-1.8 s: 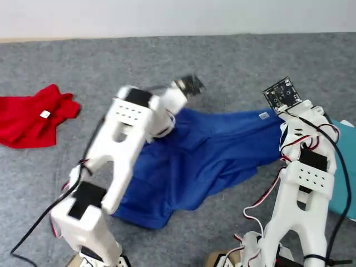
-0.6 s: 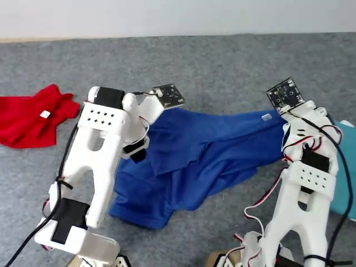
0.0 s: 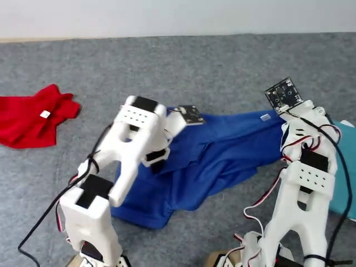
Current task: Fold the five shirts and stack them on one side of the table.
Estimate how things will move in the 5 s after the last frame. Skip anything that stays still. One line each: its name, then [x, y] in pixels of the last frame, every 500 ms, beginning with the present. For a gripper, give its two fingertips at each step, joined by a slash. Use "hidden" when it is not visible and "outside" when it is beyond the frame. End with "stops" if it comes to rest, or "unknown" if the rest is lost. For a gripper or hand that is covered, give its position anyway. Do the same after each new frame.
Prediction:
blue T-shirt: [186, 157] [186, 157] [186, 157] [186, 157] [187, 155] [189, 153] [196, 146] [205, 143] [206, 144] [207, 136] [206, 139]
left gripper: [158, 173]/[147, 159] [164, 173]/[151, 161] [164, 182]/[154, 167] [163, 174]/[158, 169] [163, 170]/[160, 166] [161, 158]/[158, 154] [157, 141]/[153, 137] [155, 138]/[152, 134] [156, 141]/[153, 137] [143, 123]/[139, 119] [141, 123]/[137, 119]

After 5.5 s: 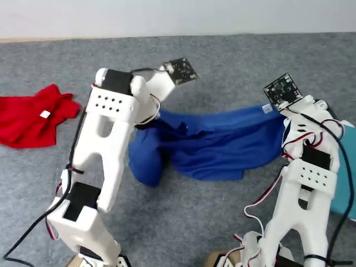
blue T-shirt: [206, 144] [197, 108] [178, 100] [179, 118] [180, 136] [181, 155] [189, 136] [193, 118] [193, 125] [191, 143] [190, 150]
left gripper: [142, 129]/[139, 125] [112, 72]/[108, 68] [82, 8]/[76, 6] [85, 25]/[79, 22] [88, 41]/[83, 37] [91, 57]/[86, 53] [113, 43]/[108, 39] [126, 27]/[120, 23] [121, 51]/[117, 48] [126, 94]/[122, 91] [132, 135]/[128, 132]
right gripper: [305, 112]/[310, 108] [326, 81]/[331, 78] [325, 62]/[331, 59] [318, 75]/[324, 71] [311, 87]/[318, 82] [304, 99]/[311, 94] [288, 74]/[294, 69] [285, 49]/[291, 45] [276, 67]/[281, 63] [274, 96]/[278, 93] [277, 121]/[281, 118]

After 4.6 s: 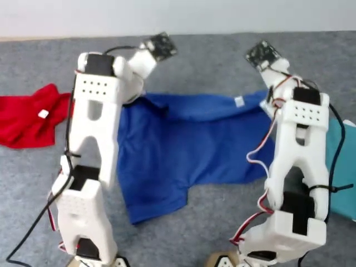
blue T-shirt: [190, 147] [190, 150] [190, 153] [189, 153] [184, 149] [173, 139] [162, 142] [161, 155] [175, 155] [182, 150] [183, 142]
left gripper: [127, 103]/[123, 100] [133, 143]/[129, 140] [130, 163]/[126, 160] [120, 150]/[116, 146] [89, 105]/[85, 101] [33, 74]/[32, 69] [5, 56]/[2, 52] [35, 62]/[28, 59] [92, 74]/[87, 71] [119, 74]/[114, 70] [116, 63]/[112, 60]
right gripper: [274, 102]/[278, 98] [278, 126]/[282, 123] [280, 138]/[285, 135] [285, 124]/[289, 121] [301, 99]/[306, 96] [330, 107]/[337, 104] [342, 118]/[349, 114] [323, 124]/[330, 120] [296, 115]/[302, 112] [284, 97]/[289, 93] [281, 79]/[286, 76]

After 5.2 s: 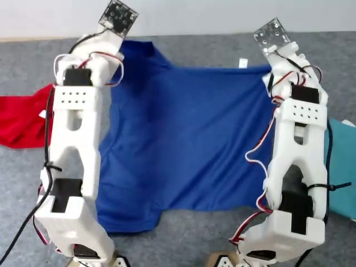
blue T-shirt: [184, 139] [182, 154] [180, 167] [177, 172] [176, 177] stops
left gripper: [113, 58]/[108, 55] [113, 101]/[109, 98] [112, 145]/[108, 141] [106, 184]/[102, 181] [104, 206]/[100, 202] [99, 207]/[95, 203] [97, 208]/[93, 204] [97, 208]/[93, 204] [103, 210]/[91, 197] [104, 203]/[87, 184] [105, 189]/[81, 170]
right gripper: [279, 75]/[284, 71] [274, 106]/[278, 103] [270, 135]/[274, 132] [271, 154]/[275, 150] [261, 186]/[266, 182] [261, 188]/[265, 184] [261, 188]/[265, 185] [261, 188]/[265, 185] [261, 187]/[265, 184] [261, 187]/[266, 183] [261, 187]/[273, 176]

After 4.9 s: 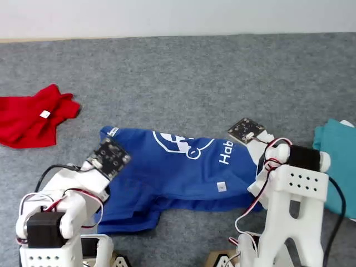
blue T-shirt: [175, 177] [177, 180] [177, 180] [177, 180] [177, 180] [177, 174] [177, 167] stops
left gripper: [107, 194]/[83, 172] [99, 172]/[73, 161] [80, 163]/[59, 158] [74, 162]/[59, 159] [73, 162]/[60, 160] stops
right gripper: [260, 189]/[271, 180] [265, 177]/[283, 161] [260, 164]/[281, 159] [257, 162]/[275, 161] [257, 162]/[267, 161] [257, 150]/[265, 149] [257, 135]/[264, 134] [249, 134]/[267, 135] [251, 156]/[269, 156] [247, 169]/[265, 168] [247, 159]/[265, 158]

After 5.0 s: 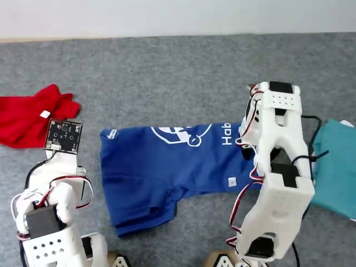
left gripper: [75, 164]/[62, 161] [75, 164]/[62, 161] [67, 162]/[54, 161] [44, 173]/[31, 175] [25, 182]/[13, 186] [27, 184]/[15, 188] stops
right gripper: [247, 159]/[265, 158] [247, 155]/[265, 152] [238, 172]/[253, 161] [196, 192]/[202, 176] [160, 212]/[158, 193] [152, 230]/[144, 212] [149, 230]/[142, 214] [152, 229]/[146, 217] [156, 228]/[151, 218] [156, 214]/[152, 203] [154, 195]/[152, 182]

